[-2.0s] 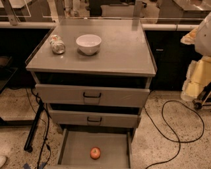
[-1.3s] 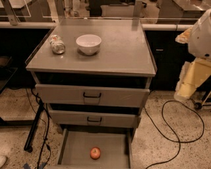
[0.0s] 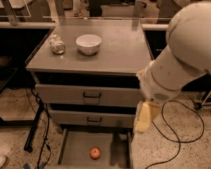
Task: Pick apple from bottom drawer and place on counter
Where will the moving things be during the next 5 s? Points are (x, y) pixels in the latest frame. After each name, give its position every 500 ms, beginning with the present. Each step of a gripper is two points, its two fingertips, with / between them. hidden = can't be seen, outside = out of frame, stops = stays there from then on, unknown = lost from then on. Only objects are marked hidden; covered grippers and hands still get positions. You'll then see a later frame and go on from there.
yellow-fingered robot gripper: (138, 132)/(137, 75) (123, 149)/(124, 93) (115, 156)/(116, 105) (110, 158)/(112, 112) (107, 158)/(110, 116) (105, 157)/(108, 117) (103, 156)/(107, 119) (104, 158)/(108, 123) (105, 160)/(109, 126) (106, 161)/(111, 128) (109, 162)/(115, 131)

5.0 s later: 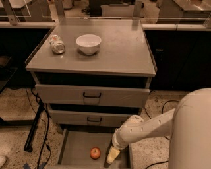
yellow-fingered robot gripper: (109, 162)/(115, 131) (107, 166)/(115, 134) (107, 167)/(115, 135) (106, 168)/(114, 137) (105, 168)/(114, 140) (100, 168)/(108, 142) (99, 168)/(107, 142) (98, 167)/(107, 140) (98, 167)/(106, 140) (93, 166)/(102, 140) (92, 163)/(100, 139)

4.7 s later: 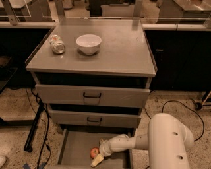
red apple: (95, 153) (95, 153) (95, 152) (95, 150) (95, 149) (95, 149) (95, 148) (97, 148) (98, 147) (99, 146) (103, 142)
yellow-fingered robot gripper: (92, 166)/(101, 140) (92, 162)/(100, 139) (92, 159)/(99, 140) (92, 156)/(97, 142) (93, 155)/(97, 143) (93, 155)/(97, 143) (93, 155)/(98, 142) (94, 154)/(100, 141) (95, 154)/(102, 140) (96, 152)/(103, 139) (99, 149)/(107, 136)

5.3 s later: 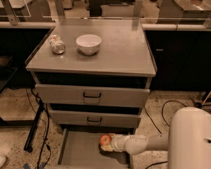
red apple: (105, 140) (109, 138) (114, 137) (116, 136) (120, 134) (123, 131) (122, 128) (121, 122) (121, 119) (119, 116) (119, 108)
yellow-fingered robot gripper: (102, 147)/(109, 134) (105, 145)/(113, 131) (109, 145)/(118, 130) (111, 144)/(120, 130) (114, 141)/(124, 127) (117, 138)/(128, 124) (116, 136)/(127, 121) (115, 130)/(127, 115) (114, 127)/(126, 111) (113, 124)/(124, 108) (113, 117)/(125, 99)

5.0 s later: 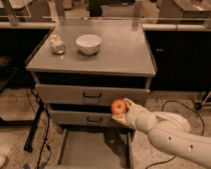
red apple: (119, 108) (121, 101) (121, 98) (123, 84) (124, 75) (120, 64) (115, 53) (117, 47) (121, 45) (126, 45) (127, 50)
yellow-fingered robot gripper: (113, 117)/(125, 99) (114, 111)/(127, 93) (114, 108)/(127, 89) (115, 94)/(129, 74) (116, 85)/(131, 64) (113, 75)/(127, 54) (109, 64)/(123, 43) (111, 58)/(124, 37) (115, 56)/(127, 36) (121, 55)/(131, 37) (122, 59)/(132, 41)

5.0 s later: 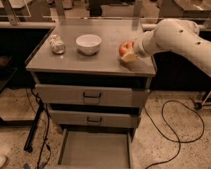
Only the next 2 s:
red apple: (127, 50) (123, 53) (121, 54) stops
yellow-fingered robot gripper: (122, 59)/(132, 41) (119, 62)/(128, 43) (117, 63)/(126, 44) stops

